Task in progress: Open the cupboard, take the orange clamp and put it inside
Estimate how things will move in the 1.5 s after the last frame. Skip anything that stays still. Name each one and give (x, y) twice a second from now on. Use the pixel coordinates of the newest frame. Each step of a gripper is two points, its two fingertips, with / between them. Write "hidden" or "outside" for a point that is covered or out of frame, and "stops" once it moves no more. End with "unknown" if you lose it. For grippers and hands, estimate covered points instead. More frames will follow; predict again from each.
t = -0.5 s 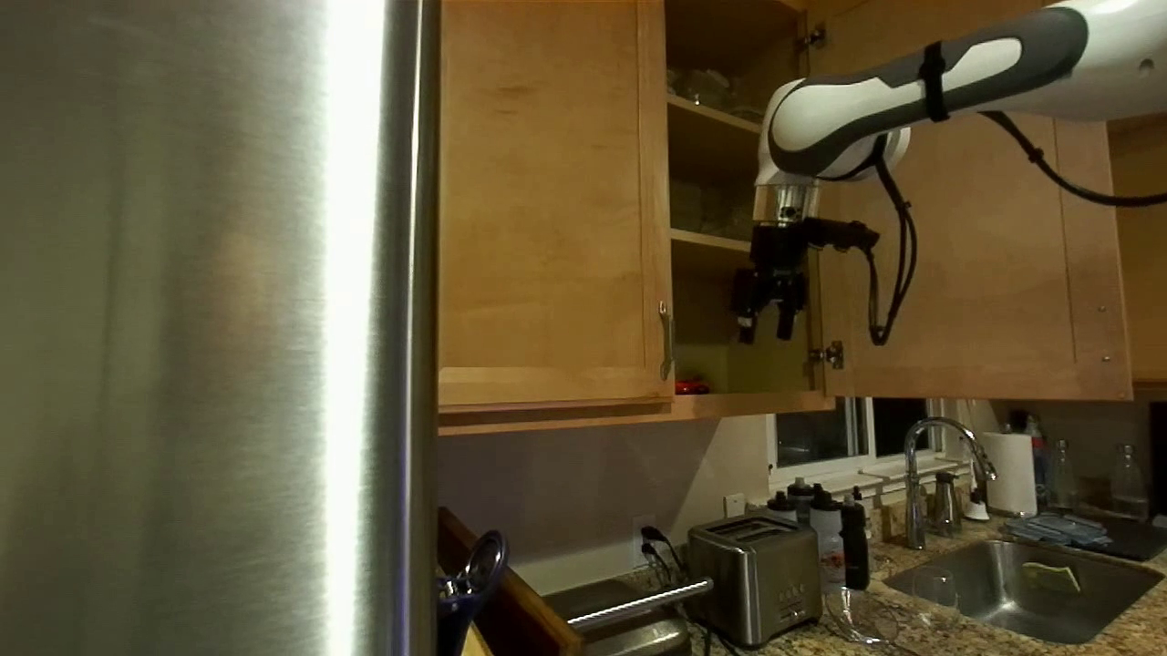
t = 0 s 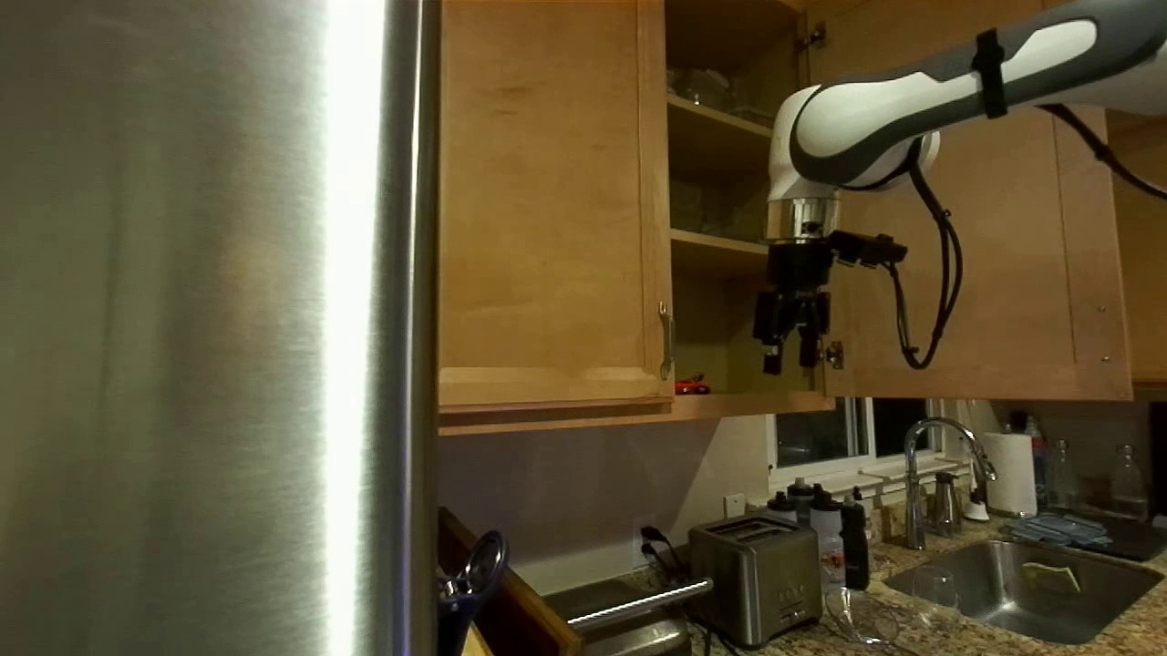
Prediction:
gripper: (806, 367)/(774, 374) (818, 370)/(786, 378) (816, 371)/(785, 379) (777, 377)/(759, 390)

